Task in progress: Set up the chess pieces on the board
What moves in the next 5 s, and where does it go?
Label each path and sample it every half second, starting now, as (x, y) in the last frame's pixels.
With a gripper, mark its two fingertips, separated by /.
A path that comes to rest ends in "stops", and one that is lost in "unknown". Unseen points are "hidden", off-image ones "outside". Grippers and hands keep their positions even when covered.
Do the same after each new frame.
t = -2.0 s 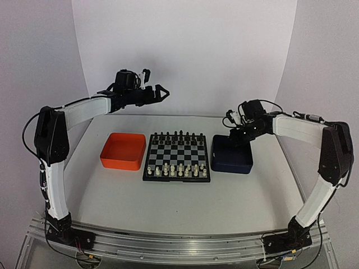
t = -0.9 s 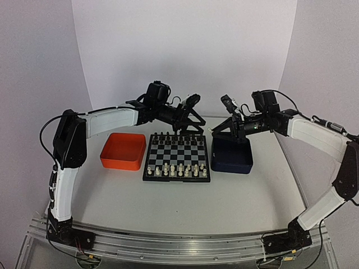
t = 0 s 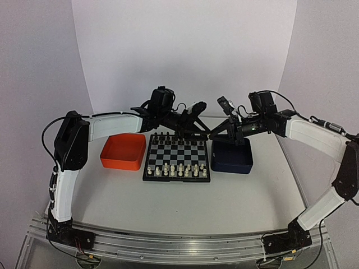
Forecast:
white pawn: (208, 134) (207, 134) (206, 134) (206, 134) hidden (159, 142) hidden hidden hidden hidden hidden
robot's left gripper: (207, 138)/(208, 133) (207, 136)/(207, 132) (207, 135)/(207, 132) (206, 135)/(206, 134) (188, 126)/(189, 126) (158, 140)/(159, 140) (156, 153)/(157, 154) (157, 158)/(159, 158) (157, 162)/(159, 162) (157, 165)/(159, 165) (158, 165)/(160, 166)
robot's right gripper: (210, 137)/(210, 136) (209, 138)/(209, 137) (209, 137)/(208, 136) (209, 139)/(208, 135) (216, 137)/(219, 125) (230, 135)/(247, 127) (237, 136)/(256, 130) stops

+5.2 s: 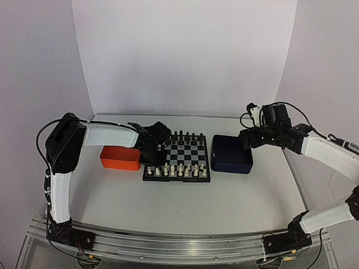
robot's left gripper: (158, 165)/(160, 165) (157, 165)/(160, 165) (156, 165)/(161, 166) (155, 166)/(160, 166) (155, 162)/(163, 163) (150, 120)/(172, 120) (144, 106)/(164, 103) (152, 100)/(171, 97) (153, 105)/(172, 103) (156, 107)/(174, 106) (157, 108)/(175, 107)
robot's right gripper: (239, 137)/(259, 130) (240, 137)/(259, 130) (240, 137)/(259, 130) (240, 136)/(260, 129) (240, 136)/(260, 129) (235, 140)/(254, 133) (233, 145)/(243, 135) (228, 154)/(234, 144) (223, 153)/(225, 141) (218, 158)/(217, 145) (217, 160)/(216, 148)

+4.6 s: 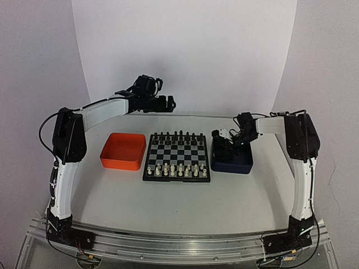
white pawn: (214, 155) (214, 155) (214, 155) (214, 155) (214, 155) (213, 155) (213, 155) hidden hidden (218, 151) (220, 140)
robot's left gripper: (156, 107)/(174, 106) (157, 109)/(175, 107) (158, 111)/(175, 110) (158, 114)/(175, 113) (157, 115)/(175, 114) (157, 115)/(175, 114) (157, 115)/(175, 114) (157, 115)/(175, 114) (158, 117)/(175, 116) (158, 116)/(175, 115) (169, 110)/(183, 108)
robot's right gripper: (217, 159)/(217, 146) (216, 160)/(216, 149) (215, 161)/(215, 151) (214, 160)/(214, 151) (214, 159)/(214, 151) (213, 160)/(213, 153) (213, 158)/(212, 154) (213, 158)/(213, 155) (215, 156)/(215, 152) (219, 152)/(219, 149) (226, 138)/(226, 134)

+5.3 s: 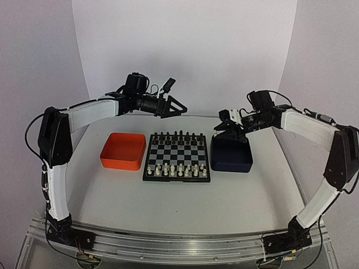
white pawn: (215, 134) (208, 137) (206, 138) stops
robot's left gripper: (181, 114)/(186, 110) (199, 131)/(198, 126) (201, 135)/(200, 129) (203, 135)/(202, 130) (204, 139)/(203, 135) stops
robot's right gripper: (216, 136)/(216, 131) (209, 141)/(208, 135) (207, 142)/(205, 136) (206, 143)/(204, 137) (206, 143)/(204, 137) (205, 143)/(203, 137) (204, 144)/(202, 138) (203, 144)/(202, 138) (203, 140)/(202, 134) stops

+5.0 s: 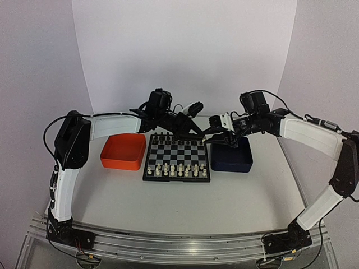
white pawn: (204, 140) (204, 140) (203, 139) (202, 139) (202, 137) (196, 135) (172, 137) hidden hidden hidden hidden
robot's left gripper: (203, 138)/(203, 136) (203, 138)/(203, 136) (203, 138)/(203, 136) (202, 137)/(202, 136) (202, 135)/(203, 134) (199, 133)/(200, 133) (173, 134)/(175, 134) (145, 148)/(147, 149) (145, 152)/(146, 152) (149, 160)/(150, 160) (148, 162)/(150, 163)
robot's right gripper: (204, 141)/(203, 135) (204, 141)/(203, 135) (203, 141)/(202, 135) (202, 141)/(201, 135) (202, 141)/(201, 133) (201, 152)/(198, 129) (203, 136)/(206, 110) (218, 138)/(232, 120) (229, 145)/(246, 129) (232, 145)/(250, 130) (233, 146)/(251, 131)

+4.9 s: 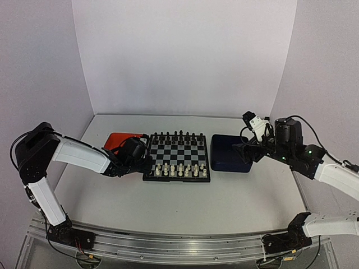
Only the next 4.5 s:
robot's left gripper: (148, 162)/(150, 162) (149, 164)/(151, 164) (150, 164)/(152, 164) (150, 164)/(152, 164) (149, 164)/(153, 164) (148, 164)/(153, 165) (147, 165)/(153, 166) (146, 163)/(155, 164) (130, 125)/(153, 123) (98, 128)/(122, 118)
robot's right gripper: (233, 146)/(251, 131) (234, 146)/(252, 131) (234, 146)/(252, 131) (234, 146)/(253, 131) (235, 145)/(253, 130) (235, 145)/(253, 130) (235, 145)/(254, 130) (235, 145)/(254, 130) (240, 141)/(260, 130) (260, 141)/(284, 136)

